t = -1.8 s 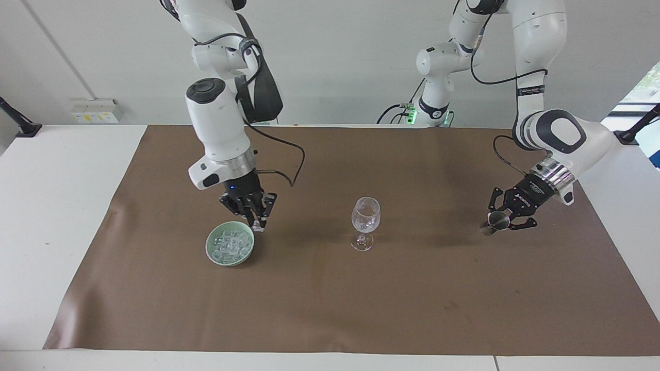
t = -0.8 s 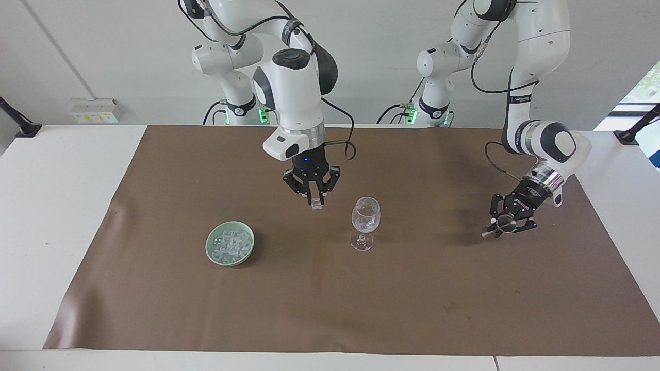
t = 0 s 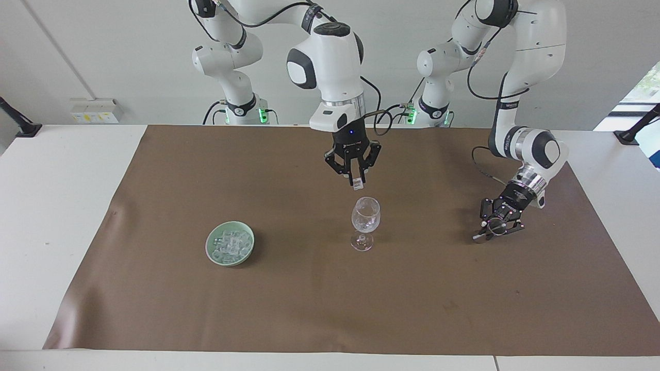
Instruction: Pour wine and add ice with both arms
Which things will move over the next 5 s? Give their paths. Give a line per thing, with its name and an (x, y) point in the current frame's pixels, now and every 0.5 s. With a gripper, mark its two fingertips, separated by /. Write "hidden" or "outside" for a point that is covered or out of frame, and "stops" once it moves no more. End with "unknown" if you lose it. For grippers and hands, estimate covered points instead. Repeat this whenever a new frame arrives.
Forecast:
clear ice cube: (358, 184) (359, 188) (364, 193) (368, 198) (369, 200) (369, 204) stops
robot's left gripper: (488, 240)/(483, 236) (493, 243)/(479, 232) (503, 245)/(477, 226) (511, 240)/(484, 221) (530, 227)/(506, 208) (554, 213)/(536, 194) (551, 207)/(542, 187) (544, 193)/(555, 182) (519, 181)/(549, 177) (504, 157)/(540, 157) (497, 149)/(532, 150)
robot's right gripper: (352, 185)/(362, 182) (352, 188)/(362, 185) (358, 194)/(367, 191) (363, 202)/(372, 199) (364, 202)/(374, 199) (364, 206)/(373, 203) stops

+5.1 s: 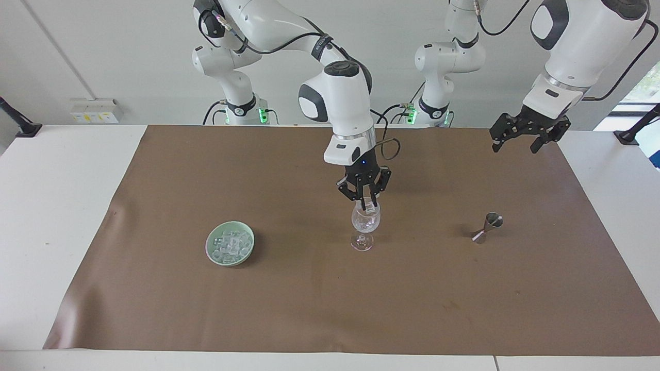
clear ice cube: (368, 207) (368, 207) (367, 218) stops
robot's left gripper: (497, 149)/(533, 149) (501, 139)/(538, 139) (499, 136)/(535, 137) (495, 136)/(530, 137) (497, 132)/(532, 133) (498, 130)/(533, 131) (503, 130)/(539, 131) stops
robot's right gripper: (364, 209)/(373, 206) (364, 209)/(374, 206) (363, 209)/(374, 206) (360, 206)/(371, 203) (331, 190)/(342, 187) (243, 176)/(258, 175) (205, 170)/(236, 170) (153, 141)/(190, 145) (131, 132)/(171, 131) stops

